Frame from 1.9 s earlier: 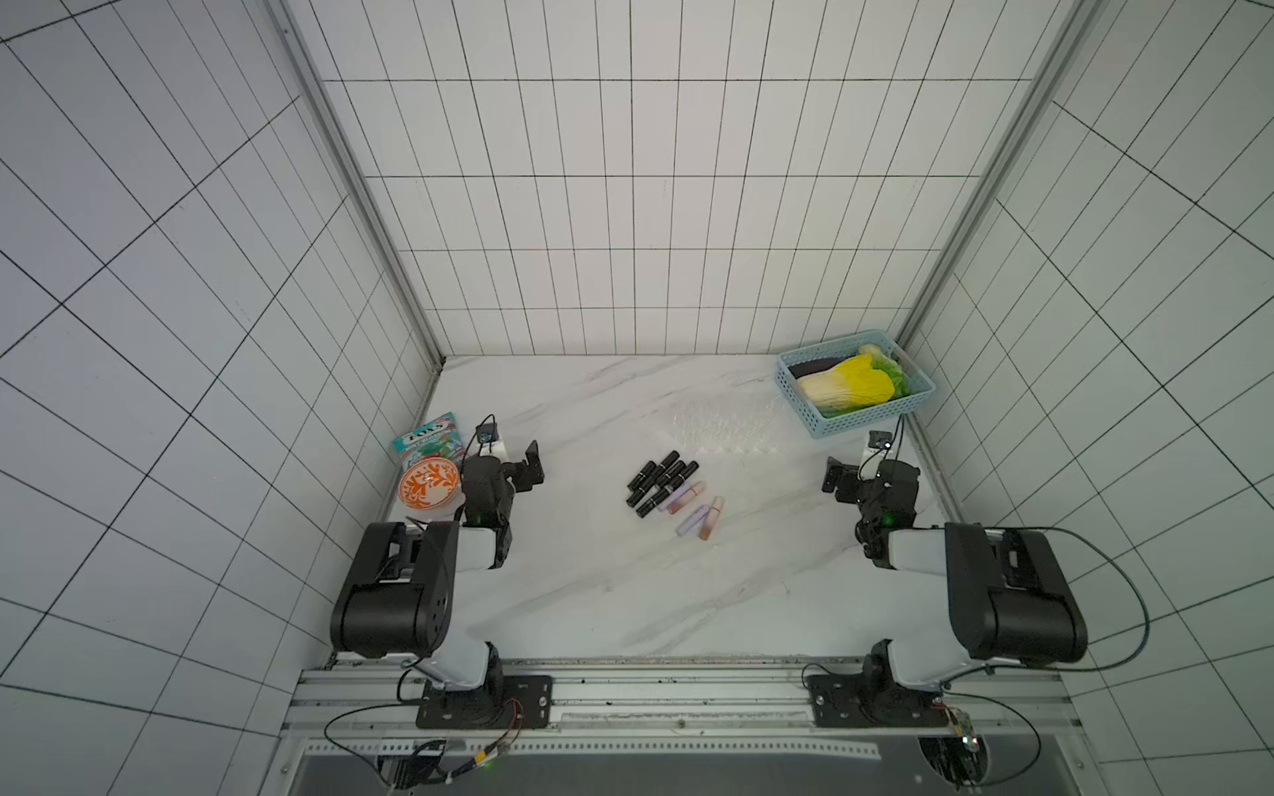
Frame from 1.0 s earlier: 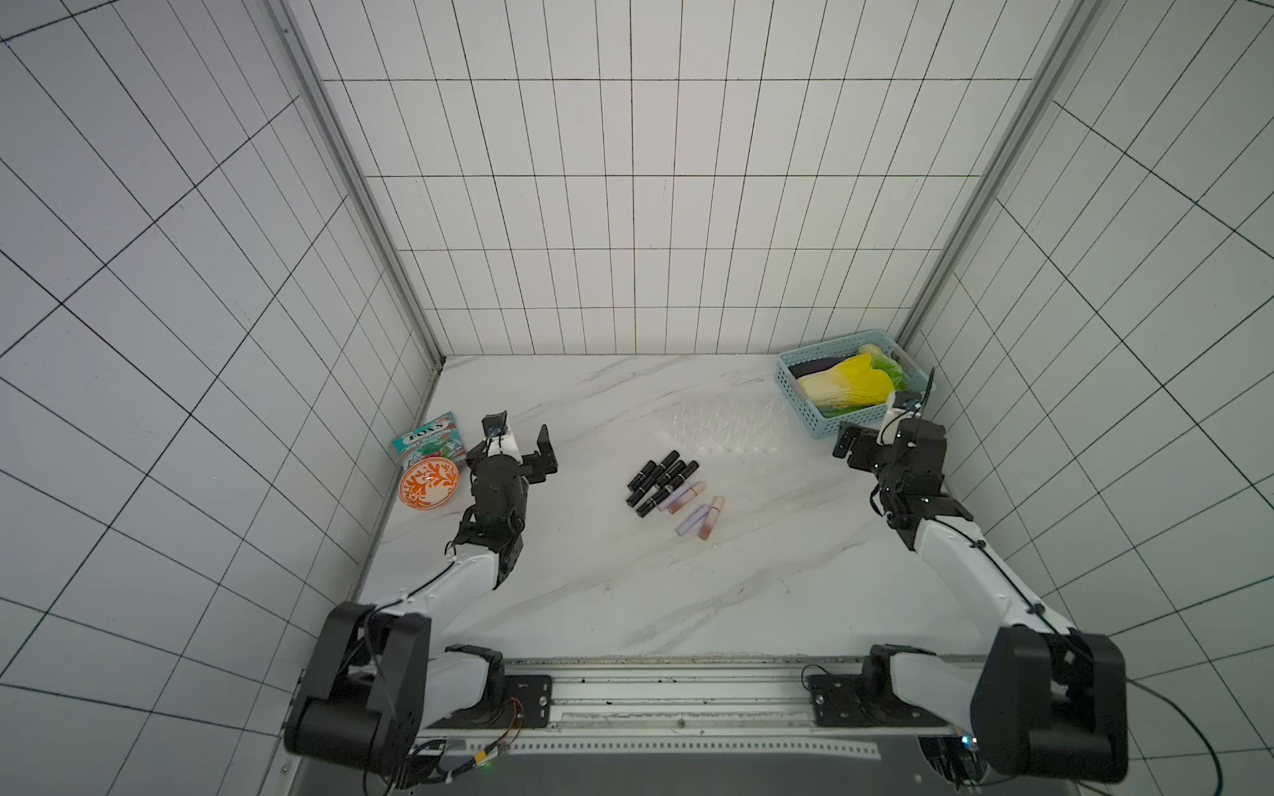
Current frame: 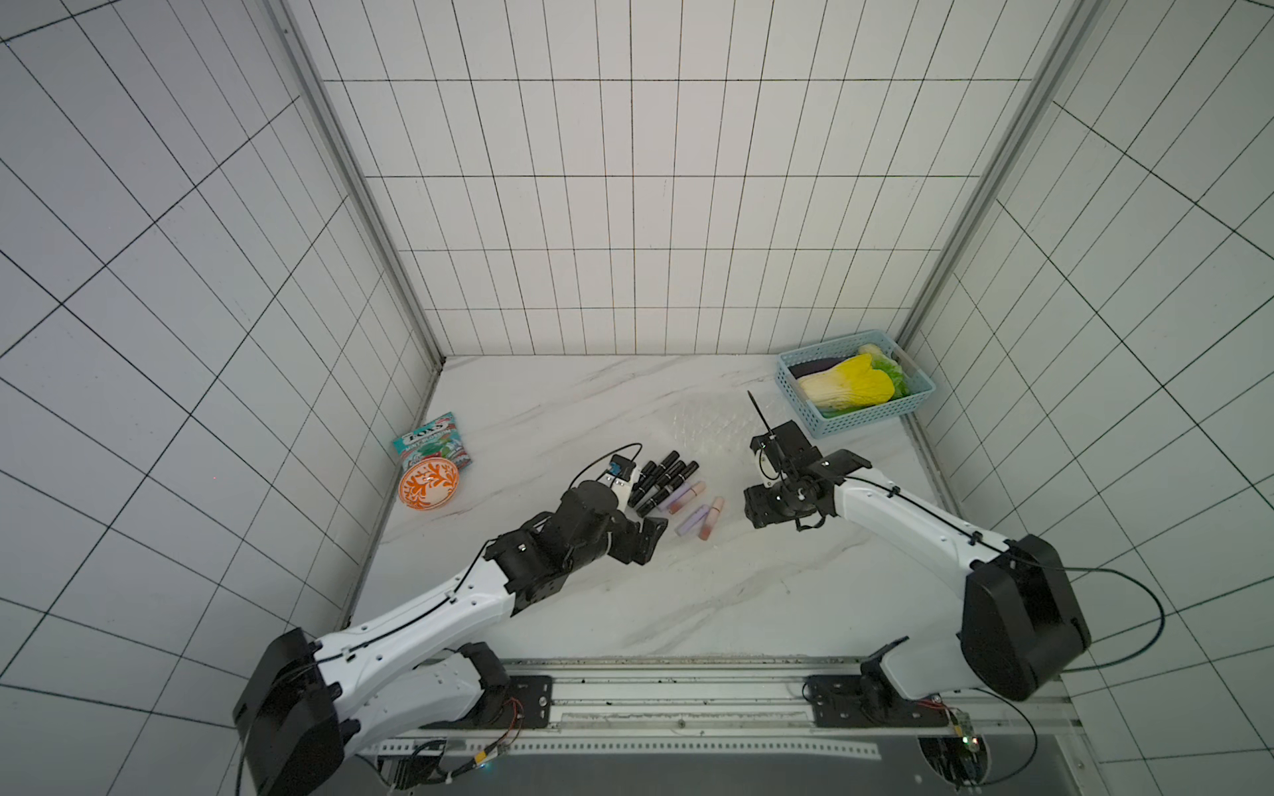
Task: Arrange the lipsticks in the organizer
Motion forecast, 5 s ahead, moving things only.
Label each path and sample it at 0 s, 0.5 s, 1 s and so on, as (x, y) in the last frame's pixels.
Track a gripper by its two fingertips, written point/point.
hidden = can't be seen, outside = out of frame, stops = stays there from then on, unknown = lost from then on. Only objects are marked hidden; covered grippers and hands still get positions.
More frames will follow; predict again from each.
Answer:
robot's left gripper: (617, 502)/(661, 521) (661, 530)/(697, 553) (696, 524)/(721, 540) (699, 526)/(719, 539) (699, 525)/(711, 533) (698, 532)/(703, 536) (701, 528)/(706, 534) (702, 544)/(707, 550) stops
robot's right gripper: (747, 513)/(776, 506) (784, 485)/(813, 485) (803, 486)/(829, 489) (807, 487)/(832, 491) (807, 488)/(831, 492) (797, 491)/(825, 495) (760, 492)/(777, 496) (732, 512)/(739, 511) (720, 520)/(727, 519) stops

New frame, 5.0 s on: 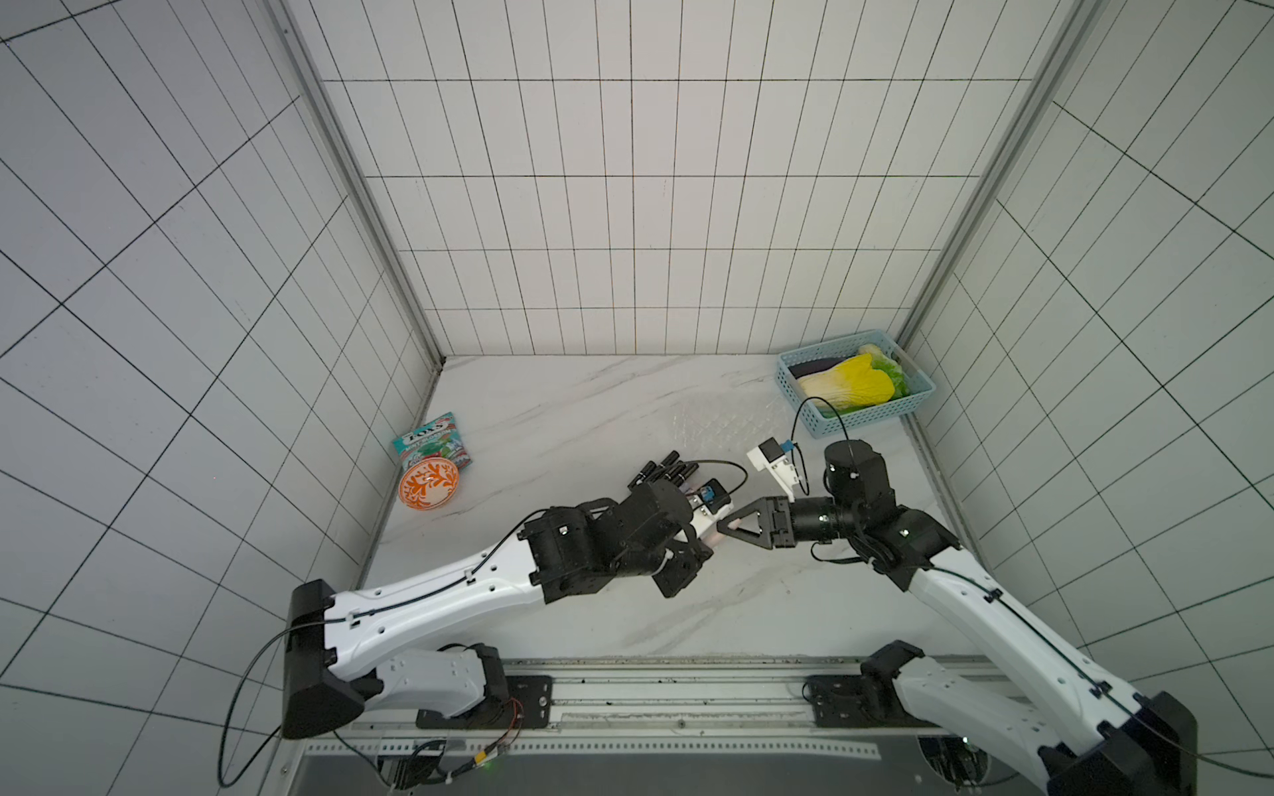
pink lip gloss tube: (713, 539) (715, 535) (748, 451) (758, 432) (745, 430) (722, 417) (699, 404) (682, 403) hidden hidden hidden
robot's left gripper: (700, 544)/(705, 551) (689, 523)/(712, 552) (671, 453)/(717, 493) (698, 423)/(717, 455) (714, 423)/(722, 441) (713, 423)/(716, 429) (687, 419)/(692, 423) (662, 391)/(668, 392) (686, 393)/(692, 395) (683, 399)/(688, 401) (683, 412)/(689, 415)
robot's right gripper: (717, 527)/(723, 526) (717, 516)/(720, 516) (768, 428)/(768, 427) (788, 412)/(783, 410) (775, 412)/(771, 410) (762, 415)/(758, 413) (780, 428)/(796, 423) (790, 450)/(847, 450) (794, 461)/(850, 466) (777, 467)/(827, 470) (773, 469)/(821, 471)

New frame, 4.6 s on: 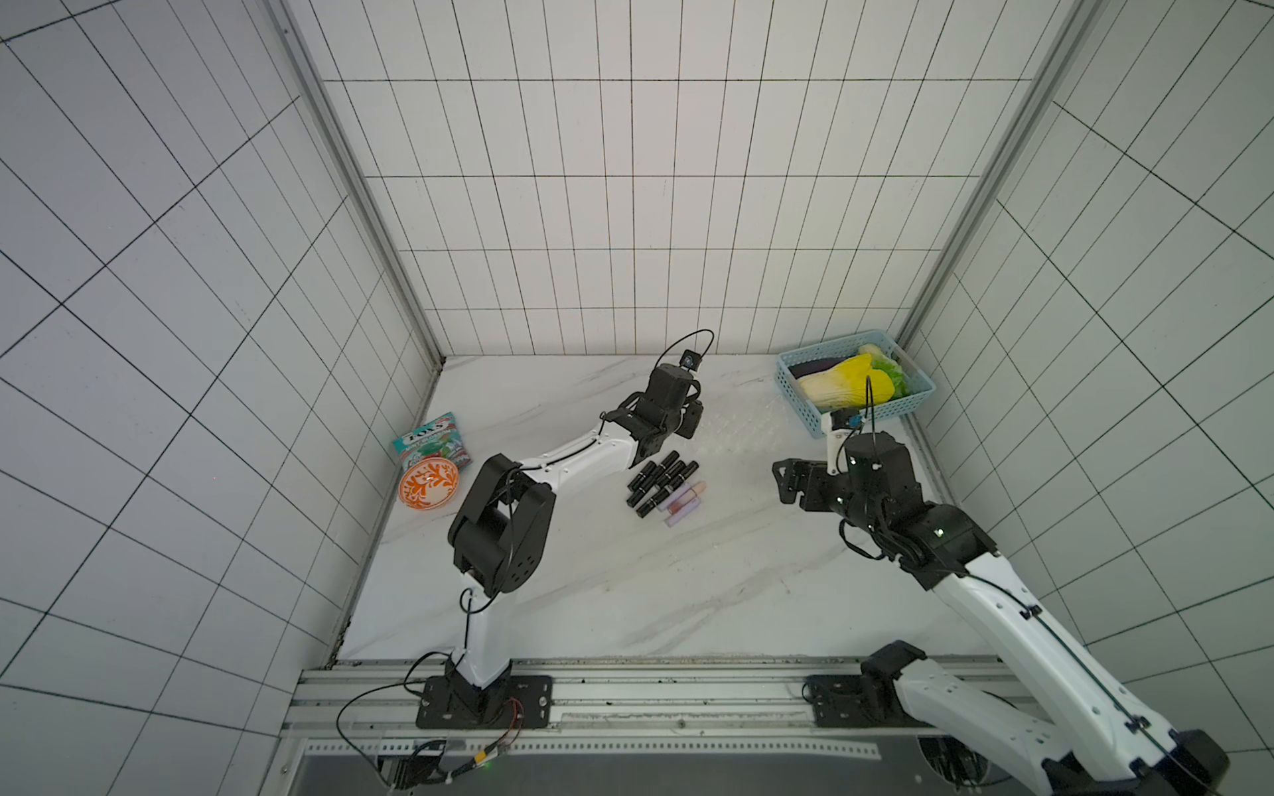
robot's left gripper: (684, 400)/(690, 402) (678, 410)/(694, 418) (643, 414)/(680, 427) (641, 485)/(672, 503) (626, 500)/(669, 524) (641, 491)/(682, 515) (636, 489)/(677, 512) (632, 491)/(674, 514) (615, 492)/(658, 513) (604, 479)/(650, 498) (583, 438)/(617, 441)
robot's right gripper: (775, 466)/(824, 469) (771, 470)/(819, 472) (756, 490)/(799, 486) (731, 490)/(763, 482) (706, 480)/(735, 473) (707, 481)/(735, 474) (702, 487)/(729, 482) (698, 482)/(728, 483) (693, 485)/(722, 480) (705, 491)/(736, 478) (706, 494)/(736, 480)

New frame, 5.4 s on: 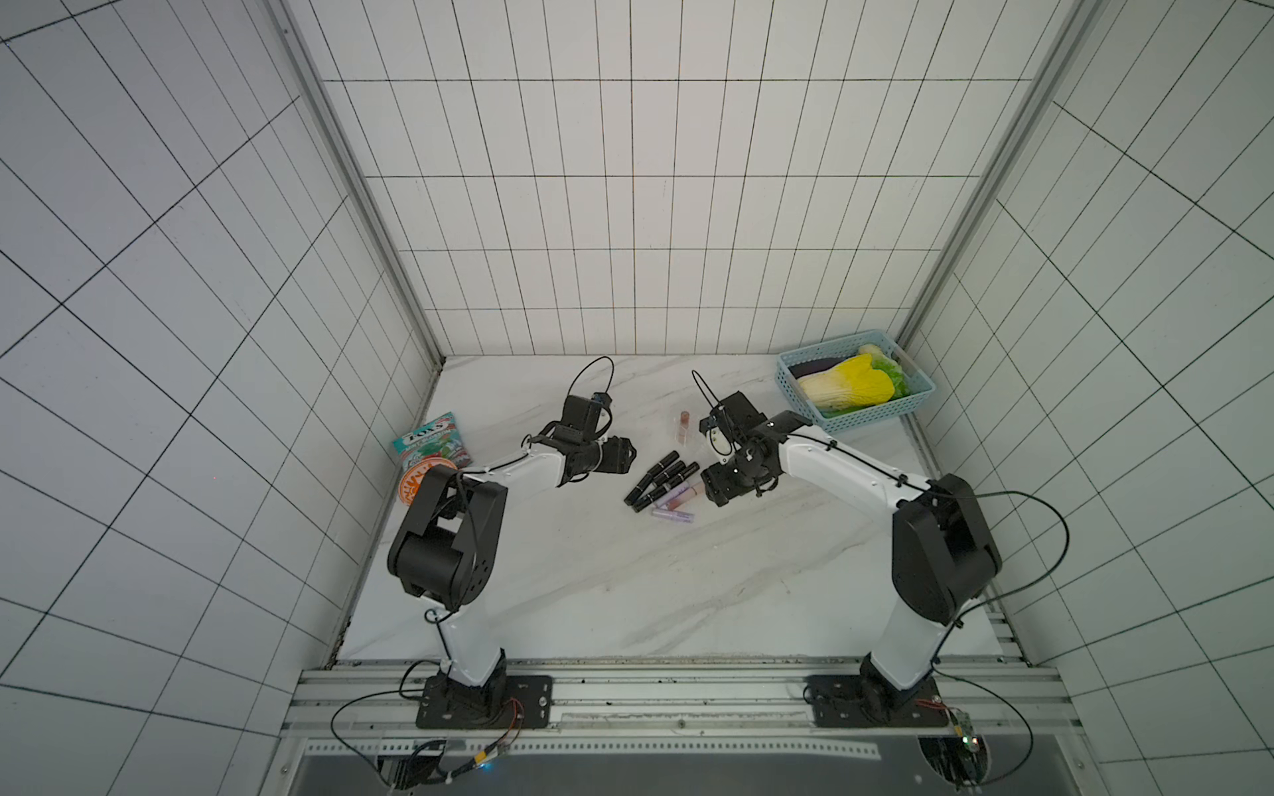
robot's left gripper: (603, 453)/(632, 455) (591, 430)/(626, 431) (584, 430)/(616, 428) (593, 434)/(625, 433) (603, 435)/(634, 438) (602, 438)/(634, 440) (595, 454)/(627, 455) (591, 448)/(625, 451) (601, 481)/(632, 489) (627, 495)/(657, 507) (647, 506)/(677, 514)
robot's right gripper: (709, 496)/(737, 482) (709, 499)/(737, 484) (709, 511)/(736, 495) (711, 509)/(739, 493) (707, 504)/(733, 487) (681, 502)/(708, 478) (671, 498)/(695, 477) (672, 497)/(696, 477) (675, 501)/(698, 481) (682, 511)/(705, 491) (691, 512)/(711, 495)

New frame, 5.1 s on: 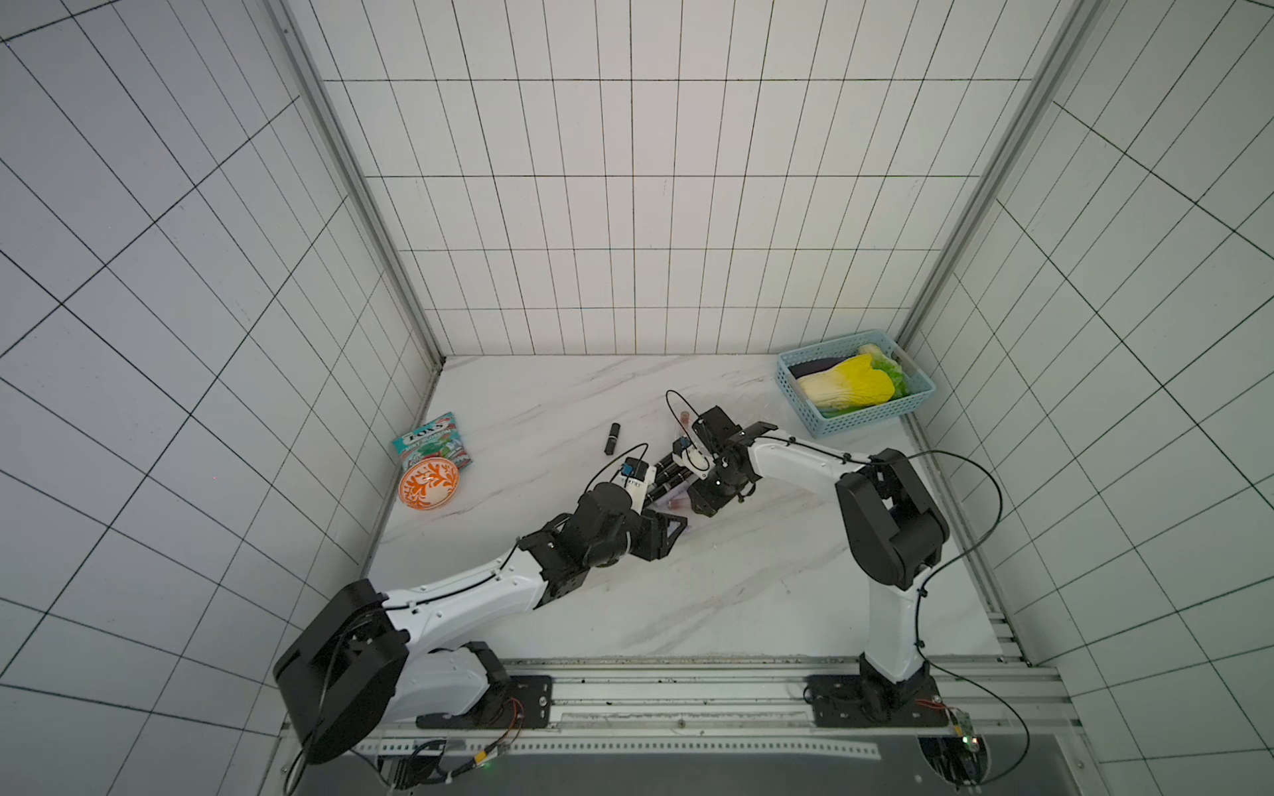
black lipstick: hidden (619, 474) (604, 459) (598, 458) (594, 461) (590, 466) (581, 473) (571, 480) (569, 482) hidden hidden
black lipstick: (659, 466) (659, 458) (654, 449) (648, 440) (642, 431) stops
black lipstick: (667, 472) (663, 464) (658, 457) (654, 450) (651, 445) (651, 448) stops
robot's left gripper: (654, 514)/(682, 522) (665, 549)/(691, 553) (597, 465)/(622, 460) (582, 412)/(606, 406) (582, 442)/(606, 437) (579, 446)/(604, 441) (579, 446)/(603, 441) (543, 469)/(573, 459) (554, 499)/(582, 487) (566, 491)/(585, 483) (569, 477)/(593, 468)

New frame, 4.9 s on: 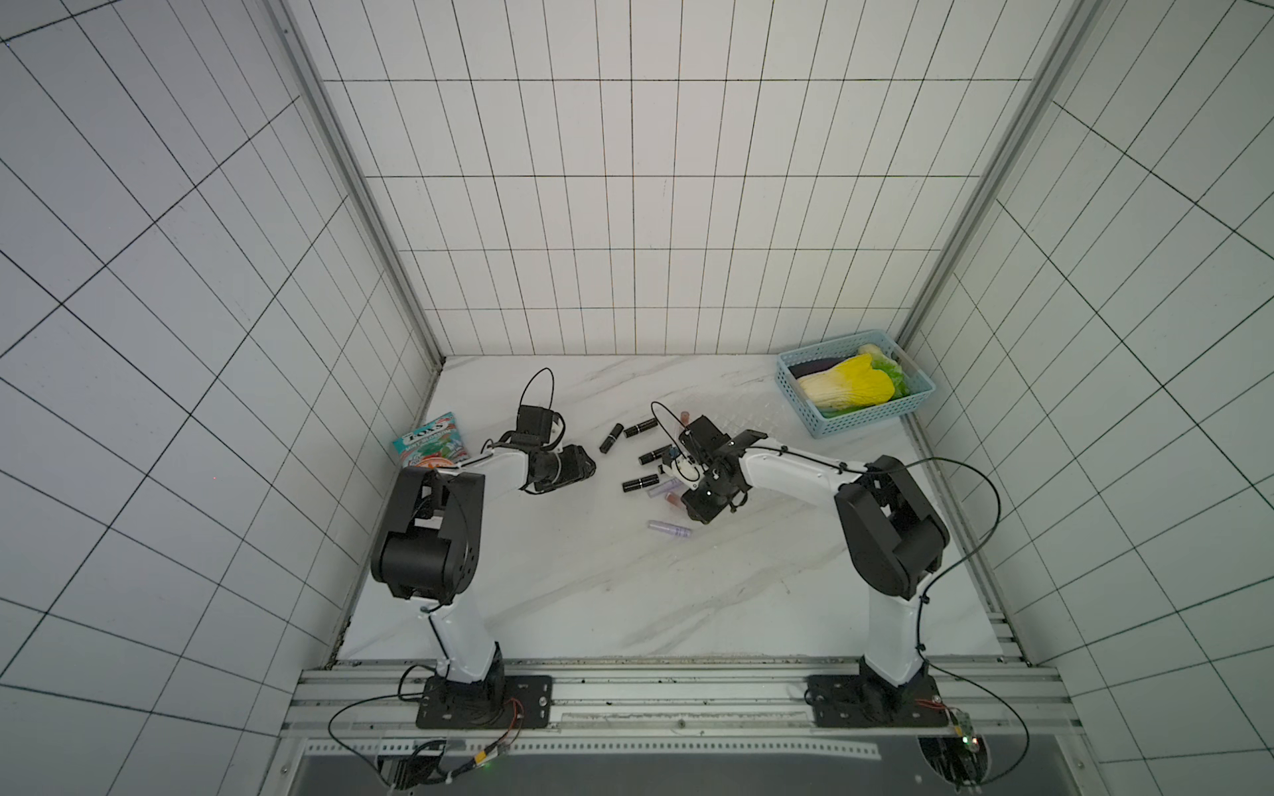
pink lip gloss tube: (687, 501) (687, 501) (688, 504) (695, 507) (705, 484) (703, 490) (706, 488) (708, 448) hidden hidden hidden
robot's left gripper: (570, 477)/(592, 469) (562, 448)/(588, 439) (573, 454)/(599, 446) (587, 455)/(610, 448) (672, 468)/(687, 472) (693, 471)/(704, 475) (703, 475)/(707, 476) (709, 417)/(715, 419) (691, 398)/(697, 401) (700, 392)/(707, 395) (702, 400)/(712, 405)
robot's right gripper: (691, 518)/(700, 509) (692, 517)/(698, 510) (693, 522)/(705, 511) (705, 524)/(712, 518) (711, 508)/(719, 502) (705, 515)/(711, 509) (704, 514)/(715, 505) (735, 493)/(782, 471) (752, 487)/(802, 470) stops

